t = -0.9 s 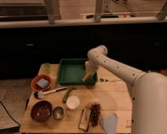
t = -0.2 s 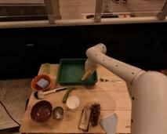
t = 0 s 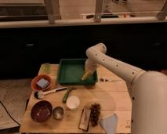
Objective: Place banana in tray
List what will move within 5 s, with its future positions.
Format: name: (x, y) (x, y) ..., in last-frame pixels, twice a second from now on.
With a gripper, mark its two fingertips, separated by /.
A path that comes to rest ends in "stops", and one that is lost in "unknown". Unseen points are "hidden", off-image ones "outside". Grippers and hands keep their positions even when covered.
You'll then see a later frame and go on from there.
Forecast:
robot's right gripper: (94, 78)/(82, 70) (94, 77)/(81, 68) (94, 74)/(81, 66) (98, 73)/(85, 64) stops

